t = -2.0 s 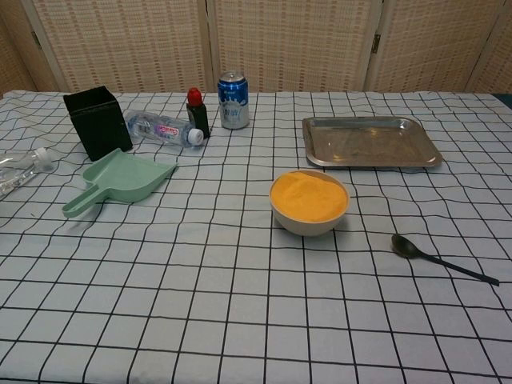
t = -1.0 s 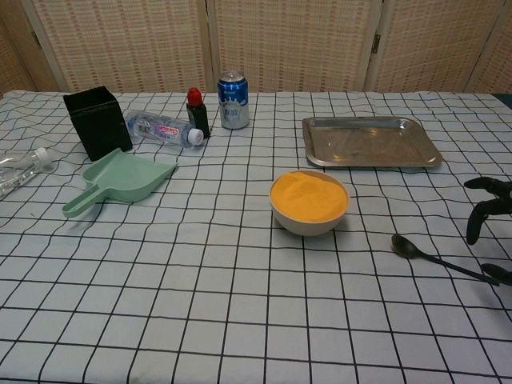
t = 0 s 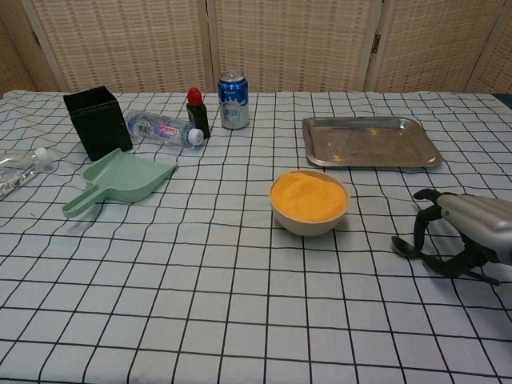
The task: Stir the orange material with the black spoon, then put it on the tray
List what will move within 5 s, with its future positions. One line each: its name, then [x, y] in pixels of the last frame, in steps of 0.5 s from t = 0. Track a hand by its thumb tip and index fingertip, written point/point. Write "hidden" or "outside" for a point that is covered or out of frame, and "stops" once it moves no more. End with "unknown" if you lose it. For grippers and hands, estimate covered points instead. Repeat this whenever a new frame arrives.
black spoon: [440, 262] [440, 263] [441, 260] [438, 231] [401, 181] [353, 173] [323, 186] [319, 187] stops
five-fingered robot hand: [424, 258]/[418, 248] [423, 260]/[420, 255] [425, 259]/[422, 255] [423, 232]/[419, 228] [387, 184]/[384, 179] [349, 169]/[344, 163] [335, 170]/[327, 160] [374, 157]/[365, 146] [391, 164]/[381, 145] [370, 169]/[361, 149] [358, 169]/[351, 152]

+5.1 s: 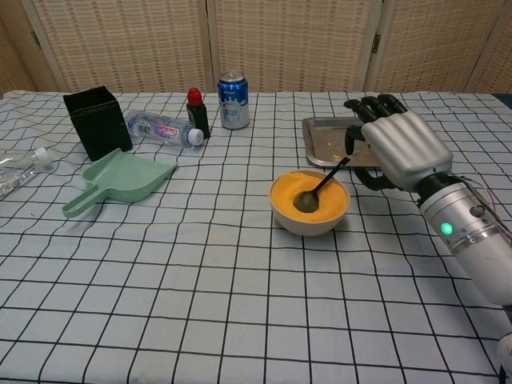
black spoon: [319, 187] [319, 187] [322, 190] [320, 180] [332, 166] [344, 173] [336, 172] [322, 169] [331, 178] [334, 181] [322, 170]
five-fingered robot hand: [356, 169]/[350, 153] [350, 172]/[344, 161] [350, 174]/[350, 168] [349, 167]/[351, 162] [361, 155]/[363, 150] [373, 164]/[375, 158] [370, 165]/[370, 159] [358, 159]/[356, 154] [368, 163]/[366, 157] [370, 165]/[369, 159] [358, 155]/[356, 150]

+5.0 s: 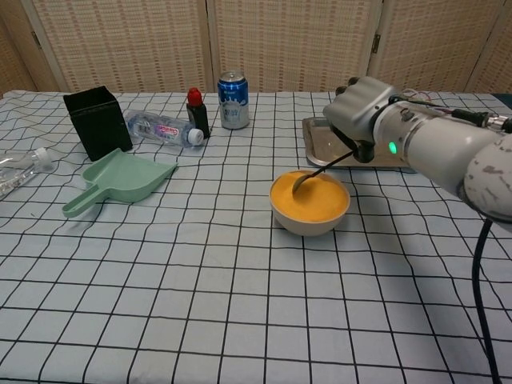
black spoon: [322, 170] [324, 178] [340, 179] [346, 183] [348, 194] [332, 187] [327, 180] [343, 185] [336, 199] [322, 188] [327, 176]
five-fingered robot hand: [358, 155]/[356, 150] [361, 162]/[359, 157] [377, 164]/[376, 159] [382, 170]/[381, 164] [383, 178]/[382, 172] [367, 171]/[365, 165] [363, 167]/[361, 161] [380, 172]/[379, 166] [369, 184]/[367, 178] [355, 174]/[352, 169] [362, 164]/[360, 158]

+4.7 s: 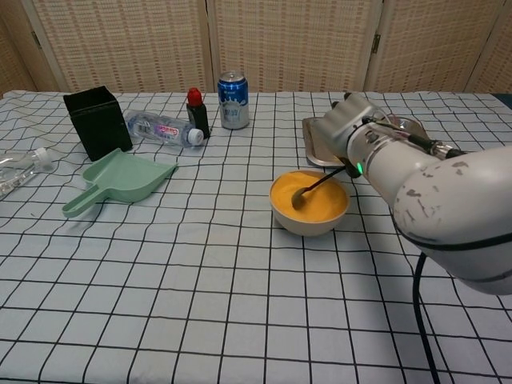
black spoon: [317, 185] [335, 171] [331, 171] [322, 180] [331, 173] [344, 145] [372, 125] [388, 126] [375, 124] [372, 130] [372, 138]
five-fingered robot hand: [350, 170]/[347, 165] [370, 160]/[368, 153] [367, 161]/[364, 155] [357, 168]/[354, 162] [365, 159]/[362, 152] [379, 134]/[378, 128] [407, 123]/[407, 116] [422, 129]/[421, 121] [410, 134]/[409, 123] [413, 116]/[414, 103] [419, 96]/[423, 83]

